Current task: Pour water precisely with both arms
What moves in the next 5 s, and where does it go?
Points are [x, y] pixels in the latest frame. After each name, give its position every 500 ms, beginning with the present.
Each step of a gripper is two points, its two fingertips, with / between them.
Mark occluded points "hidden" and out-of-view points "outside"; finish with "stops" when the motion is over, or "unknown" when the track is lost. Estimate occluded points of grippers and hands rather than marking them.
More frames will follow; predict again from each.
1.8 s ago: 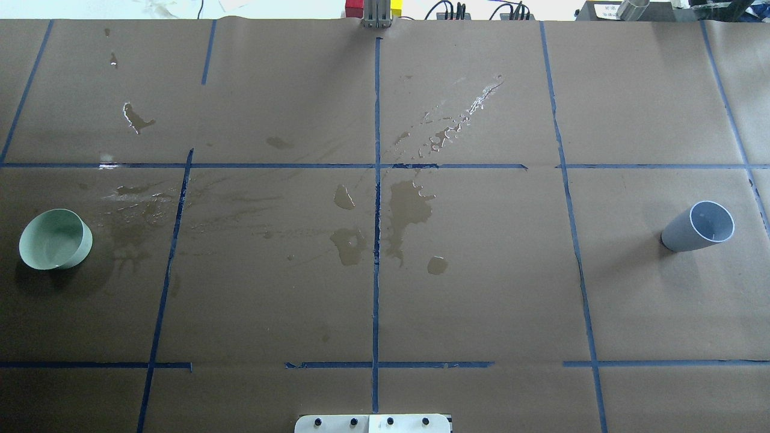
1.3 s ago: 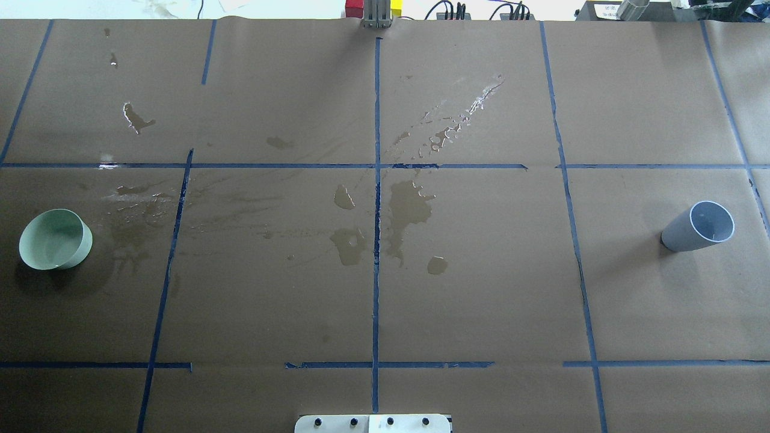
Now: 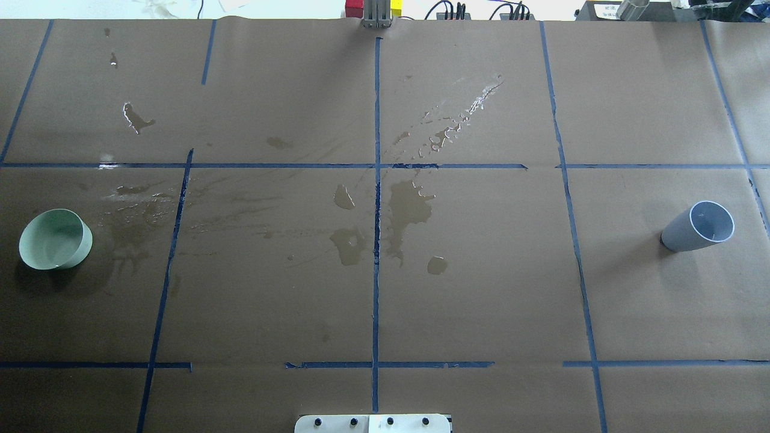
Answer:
light green bowl: [55, 239] [58, 239] [60, 239] [63, 239] [87, 225] [169, 196] [280, 183] [364, 210] [375, 219] stops
robot's left gripper: outside outside/[7, 213] [17, 239]/[56, 237] [41, 245]/[56, 244] [61, 237]/[62, 236] [129, 194]/[131, 194] [259, 193]/[260, 193] [341, 218]/[342, 218] [344, 225]/[354, 223] [320, 224]/[356, 216] [249, 213]/[299, 211]

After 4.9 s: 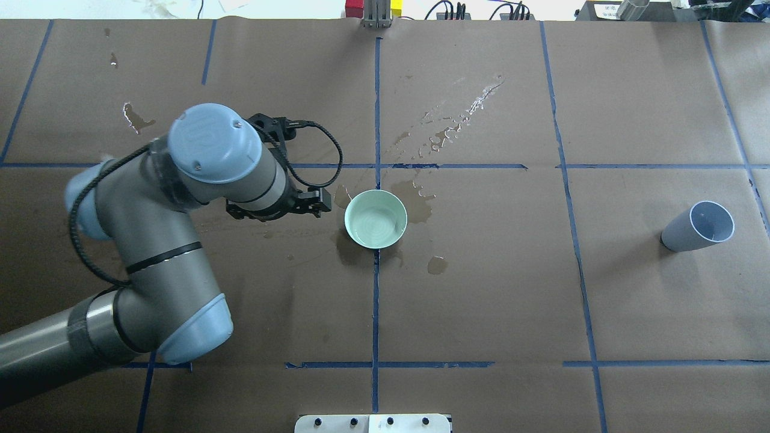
robot's left gripper: [271, 217]/[320, 212] [219, 211]/[269, 210] [201, 221]/[249, 221] stops
robot's right gripper: outside outside [736, 183]/outside [708, 226]/[757, 221] [698, 251]/[745, 244] [685, 260]/[730, 253] [684, 252]/[727, 246] [676, 243]/[719, 237] [669, 238]/[712, 232] [670, 235]/[714, 229] [665, 232]/[709, 226]

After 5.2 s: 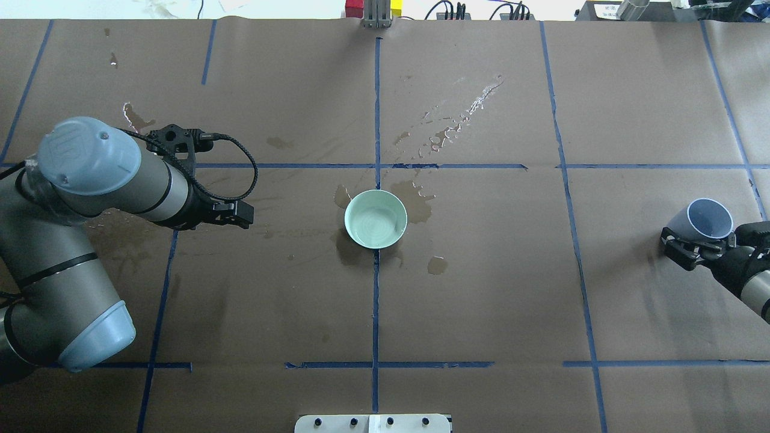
tall blue-grey cup: [699, 224] [697, 221] [692, 211] [666, 199] [630, 188] [562, 176] [493, 164] [439, 161] [424, 175] stops
robot's right gripper: [666, 231]/[710, 225] [671, 226]/[707, 221] [667, 216]/[704, 211] [640, 206]/[678, 195] [581, 192]/[617, 179] [526, 174]/[563, 160] [470, 162]/[508, 146] [431, 182]/[467, 163] [420, 194]/[450, 173] [421, 197]/[445, 172] [422, 196]/[439, 169]

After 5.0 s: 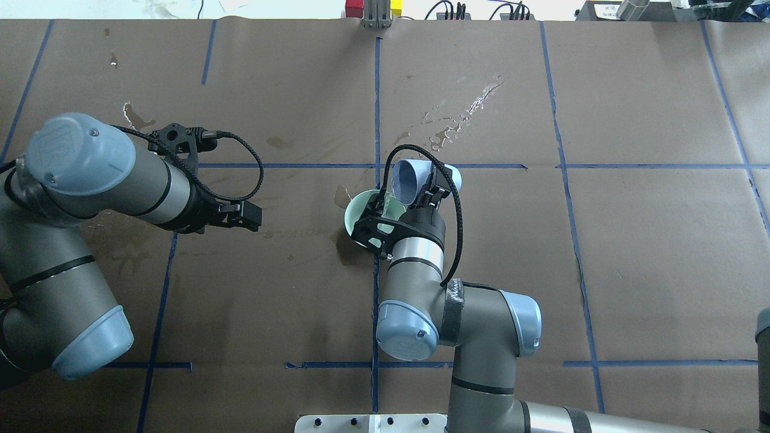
tall blue-grey cup: [426, 180] [425, 179] [425, 179] [424, 179] [421, 178] [405, 170] [420, 160] [447, 151] [502, 147] [567, 156] [632, 164]
robot's right gripper: [422, 195]/[439, 168] [420, 194]/[435, 167] [420, 194]/[435, 166] [420, 194]/[435, 166] [417, 193]/[434, 165] [404, 186]/[429, 161] [401, 180]/[437, 161] [434, 172]/[474, 157] [496, 160]/[539, 149] [570, 162]/[613, 154] [608, 178]/[647, 172]

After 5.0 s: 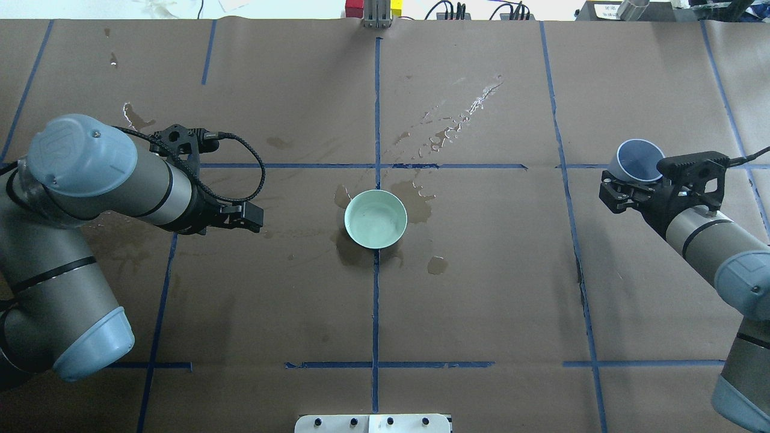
tall blue-grey cup: [635, 165] [651, 176] [666, 186] [682, 197] [683, 198] [686, 203] [688, 206] stops
robot's right gripper: [609, 178]/[648, 172] [640, 192]/[678, 187] [654, 201]/[691, 196] [656, 203]/[693, 198] [653, 204]/[698, 198] [663, 207]/[707, 202] [672, 214]/[714, 209] [681, 228]/[721, 222] [698, 251]/[736, 243] [732, 267]/[767, 256] outside

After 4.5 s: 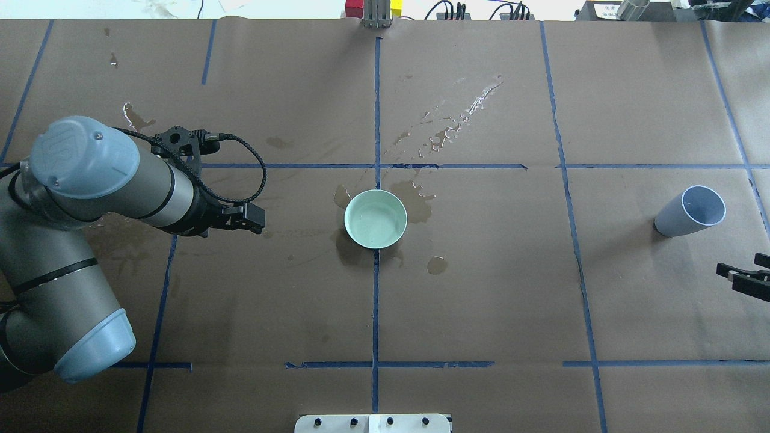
robot's left gripper: [209, 230]/[257, 227] [209, 230]/[258, 227] [213, 230]/[262, 226] [223, 229]/[272, 223] [263, 231]/[310, 223] [300, 230]/[345, 218] [321, 233]/[363, 219] [333, 232]/[367, 219] [351, 231]/[354, 230] [352, 233]/[353, 233] [352, 221]/[353, 221]
robot's right gripper: [734, 267]/[769, 256] outside outside outside outside outside stops

